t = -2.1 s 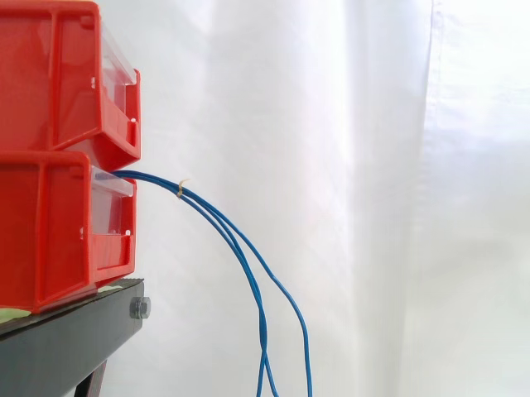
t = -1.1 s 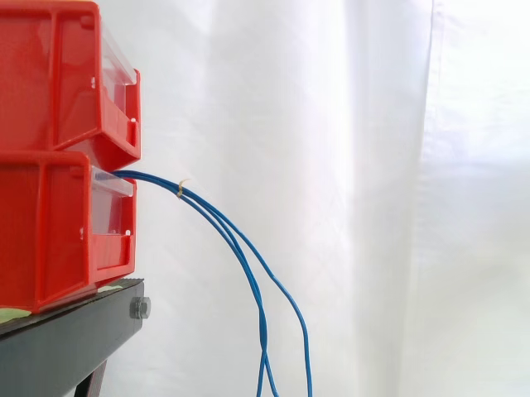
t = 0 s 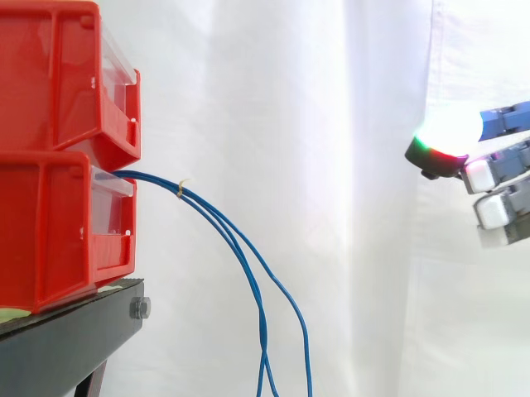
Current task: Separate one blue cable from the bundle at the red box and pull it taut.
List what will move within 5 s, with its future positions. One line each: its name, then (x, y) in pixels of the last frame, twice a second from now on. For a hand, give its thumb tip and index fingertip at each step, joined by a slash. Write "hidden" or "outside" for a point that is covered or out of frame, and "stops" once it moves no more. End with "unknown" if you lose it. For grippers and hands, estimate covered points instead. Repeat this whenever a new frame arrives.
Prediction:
blue cable: (242, 252) (242, 252) (242, 252) (242, 252) (242, 252) (242, 252) (242, 252) (243, 252) (247, 251) (255, 248) (277, 237)
blue cable: (251, 247) (251, 247) (251, 247) (251, 247) (251, 247) (251, 247) (251, 247) (252, 247) (258, 243) (266, 239) (288, 232)
blue cable: (236, 252) (236, 252) (236, 252) (236, 252) (236, 252) (236, 252) (236, 252) (237, 251) (243, 247) (253, 242) (274, 231)
small beige tie: (181, 189) (181, 189) (181, 189) (181, 189) (181, 189) (181, 189) (181, 189) (181, 188) (181, 186) (182, 183) (186, 175)
five-fingered robot hand with glowing fingertips: (528, 12)/(443, 132) (475, 73)/(364, 172) (424, 107)/(317, 200) (403, 118)/(299, 207) (354, 174)/(258, 261) (305, 213)/(200, 306) (295, 184)/(184, 276) (286, 160)/(172, 251) (281, 161)/(174, 245) (278, 160)/(178, 237) (276, 150)/(187, 220)

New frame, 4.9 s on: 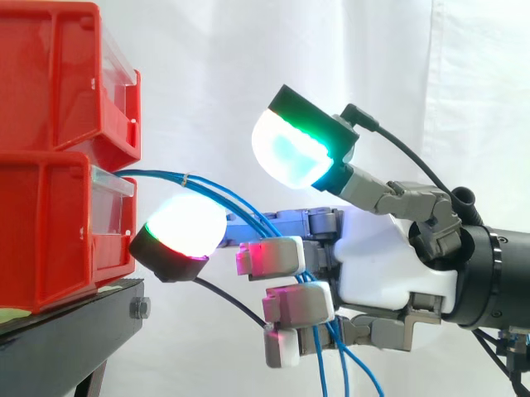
blue cable: (271, 240) (303, 223) (310, 222) (311, 222) (312, 223) (312, 223) (317, 223) (326, 221) (330, 219) stops
blue cable: (282, 237) (309, 214) (313, 213) (312, 215) (312, 213) (312, 212) (318, 207) (313, 196) (310, 188) (315, 184) (314, 188)
blue cable: (270, 235) (292, 213) (296, 208) (295, 208) (295, 208) (295, 208) (305, 202) (302, 192) (301, 183) (306, 179) (305, 183)
small beige tie: (185, 179) (191, 159) (201, 157) (205, 159) (203, 162) (201, 165) (205, 159) (213, 147) (221, 141) stops
five-fingered robot hand with glowing fingertips: (279, 151)/(185, 226) (263, 143)/(194, 198) (260, 140)/(204, 194) (258, 151)/(207, 194) (260, 155)/(206, 196) (263, 159)/(205, 198) (265, 128)/(206, 193) (266, 127)/(212, 181) (272, 125)/(214, 175) (282, 109)/(214, 176) (273, 133)/(217, 177)

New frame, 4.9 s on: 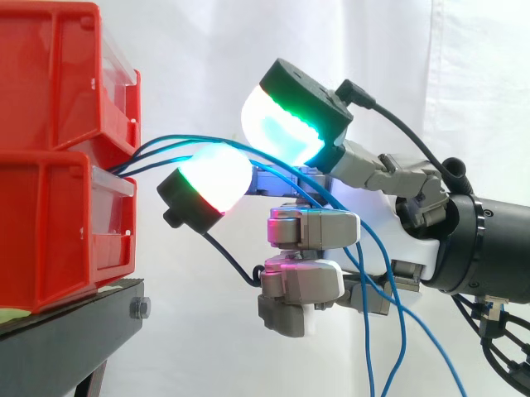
blue cable: (330, 218) (331, 220) (335, 220) (325, 218) (319, 220) (316, 220) (305, 222) (295, 225) (290, 226) (292, 225) (295, 223)
blue cable: (316, 186) (307, 194) (251, 231) (256, 220) (247, 228) (262, 224) (245, 232) (239, 236) (239, 238) (237, 240) (235, 241)
blue cable: (307, 181) (298, 190) (290, 213) (302, 185) (265, 241) (214, 278) (210, 279) (199, 280) (190, 280) stops
five-fingered robot hand with glowing fingertips: (271, 129)/(216, 176) (282, 151)/(220, 180) (313, 190)/(222, 179) (274, 112)/(208, 179) (287, 178)/(205, 179) (302, 159)/(203, 181) (295, 139)/(199, 191) (288, 128)/(195, 201) (286, 140)/(194, 227) (281, 150)/(199, 234) (274, 153)/(207, 223)

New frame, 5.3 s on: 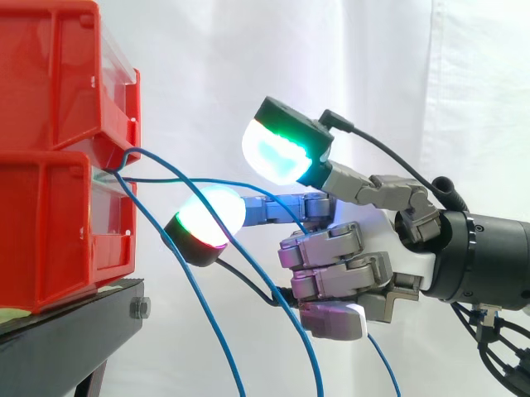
blue cable: (297, 222) (296, 220) (301, 217) (301, 218) (299, 219) (298, 220) (296, 214) (295, 206) (298, 203) (305, 208) (303, 209)
five-fingered robot hand with glowing fingertips: (269, 155)/(211, 216) (263, 165)/(209, 213) (264, 119)/(205, 195) (270, 128)/(203, 198) (271, 139)/(205, 209) (271, 151)/(207, 220) (270, 154)/(208, 214) (268, 156)/(209, 203) (267, 157)/(211, 197) (267, 157)/(215, 200) (267, 165)/(216, 196)

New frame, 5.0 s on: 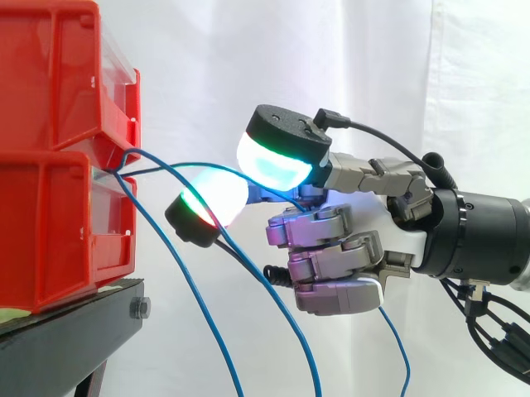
blue cable: (303, 209) (303, 219) (304, 220) (305, 220) (307, 227) (317, 219) (334, 213) (342, 231) (345, 221) (347, 178) (361, 137)
blue cable: (233, 244) (233, 244) (233, 245) (233, 246) (233, 246) (233, 246) (233, 247) (233, 248) (234, 245) (240, 234) (240, 234)
five-fingered robot hand with glowing fingertips: (267, 165)/(216, 196) (276, 180)/(228, 209) (283, 183)/(236, 207) (287, 182)/(241, 204) (292, 190)/(246, 212) (309, 187)/(263, 209) (338, 188)/(293, 213) (354, 208)/(311, 235) (373, 205)/(331, 233) (436, 189)/(395, 218) (436, 153)/(393, 178)

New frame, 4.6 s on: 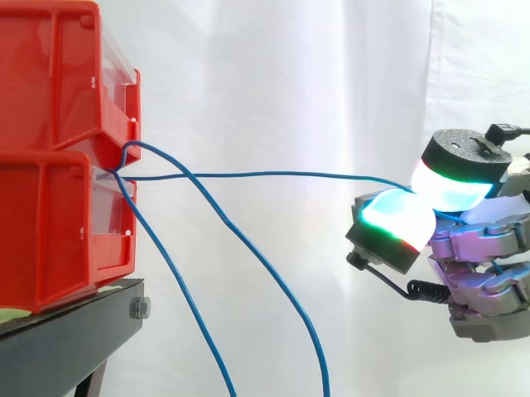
blue cable: (348, 177) (364, 127) (374, 154) (380, 170) stops
five-fingered robot hand with glowing fingertips: (443, 188)/(402, 218) (434, 144)/(390, 168) (436, 166)/(390, 191) (437, 179)/(390, 205) stops

